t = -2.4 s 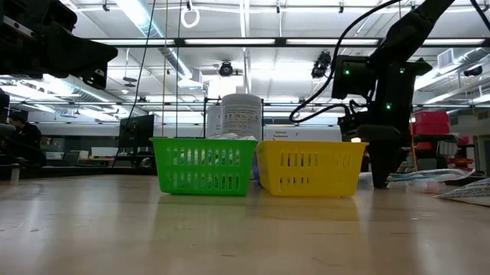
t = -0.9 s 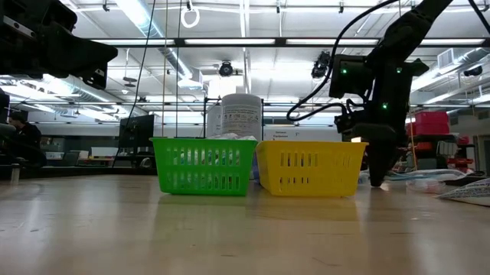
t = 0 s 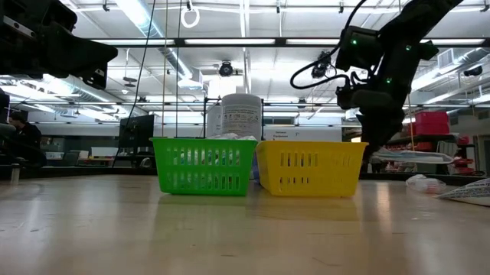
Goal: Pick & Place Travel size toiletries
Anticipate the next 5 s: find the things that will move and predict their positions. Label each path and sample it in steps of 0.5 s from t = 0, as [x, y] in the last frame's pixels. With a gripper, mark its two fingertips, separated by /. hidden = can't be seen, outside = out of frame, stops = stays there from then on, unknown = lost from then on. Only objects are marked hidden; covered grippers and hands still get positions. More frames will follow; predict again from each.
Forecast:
plastic-wrapped toothbrush: [403, 157] [368, 121] [337, 87] [317, 67] [300, 50] [284, 38] [266, 34] [240, 31] [217, 63] [210, 100] [214, 118]
robot's right gripper: [363, 159]/[364, 159] [338, 124]/[339, 125] [309, 82]/[309, 83] [296, 58]/[296, 60] [274, 35]/[273, 37] [268, 37]/[265, 36] [250, 26]/[247, 25] [220, 18]/[217, 16] [208, 75]/[205, 72] [212, 105]/[207, 102] [214, 134]/[208, 130]

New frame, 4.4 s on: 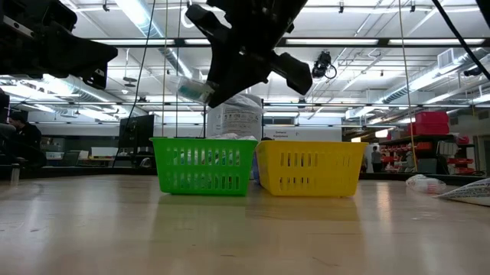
plastic-wrapped toothbrush: [209, 97] [213, 114] [217, 132] [218, 143] stops
robot's right gripper: [212, 105]/[207, 101] [212, 123]/[206, 119] [216, 142]/[211, 138] [216, 147]/[206, 141] [223, 152]/[200, 137] [228, 144]/[200, 127] [226, 98]/[204, 85] [233, 104]/[222, 101] [275, 92]/[260, 91] [337, 117]/[320, 120] [369, 126]/[348, 125]

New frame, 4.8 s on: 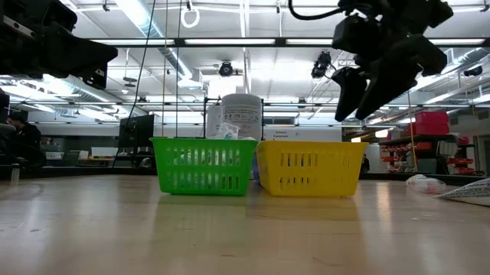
red toiletry in clear wrapper: [426, 184] [426, 184] [426, 184] [426, 184] [428, 184] [433, 184] [438, 184] [425, 169] [407, 150] [348, 102] [289, 91]
robot's right gripper: [358, 119]/[337, 120] [388, 140]/[362, 136] [403, 150]/[367, 141] [419, 159]/[381, 151] [448, 187]/[403, 181] [453, 194]/[419, 190] [452, 194]/[433, 192] [445, 188]/[428, 186] [416, 154]/[401, 152] [353, 102]/[341, 99] [293, 92]/[282, 88]

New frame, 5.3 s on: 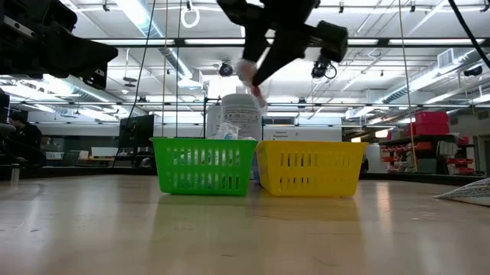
red toiletry in clear wrapper: [252, 83] [230, 106] [225, 124] [230, 132] [235, 139] stops
robot's right gripper: [254, 85]/[243, 79] [229, 108]/[219, 101] [225, 131]/[214, 124] [221, 130]/[203, 116] [221, 132]/[199, 113] [232, 92]/[219, 85] [232, 86]/[229, 87] [238, 66]/[238, 66] [248, 50]/[248, 50] [310, 90]/[310, 90] [340, 102]/[339, 102]

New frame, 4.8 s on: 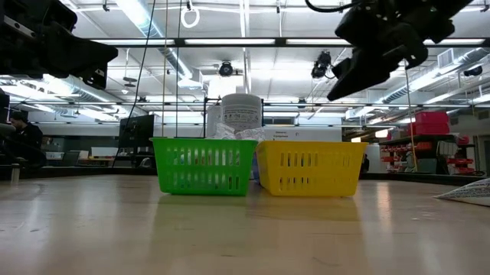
white printed squeeze tube: [475, 192] [475, 192] [475, 192] [475, 192] [475, 192] [475, 192] [482, 193] [488, 194] [484, 178] [477, 150] [425, 121]
robot's right gripper: [329, 98]/[329, 99] [353, 108]/[352, 108] [371, 115]/[367, 116] [409, 119]/[378, 119] [451, 148]/[395, 143] outside/[456, 173] outside/[468, 199] outside/[488, 206] outside/[488, 196] outside/[476, 153] [400, 132]/[384, 127]

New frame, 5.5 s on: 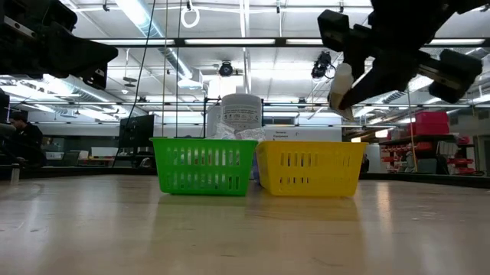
white printed squeeze tube: [341, 92] [319, 108] [304, 140] [302, 177] [302, 181] stops
robot's right gripper: [337, 107]/[327, 101] [305, 123]/[298, 117] [308, 133]/[296, 124] [316, 140]/[292, 120] [342, 101]/[320, 87] [472, 92]/[426, 86] outside/[475, 149] outside outside outside outside

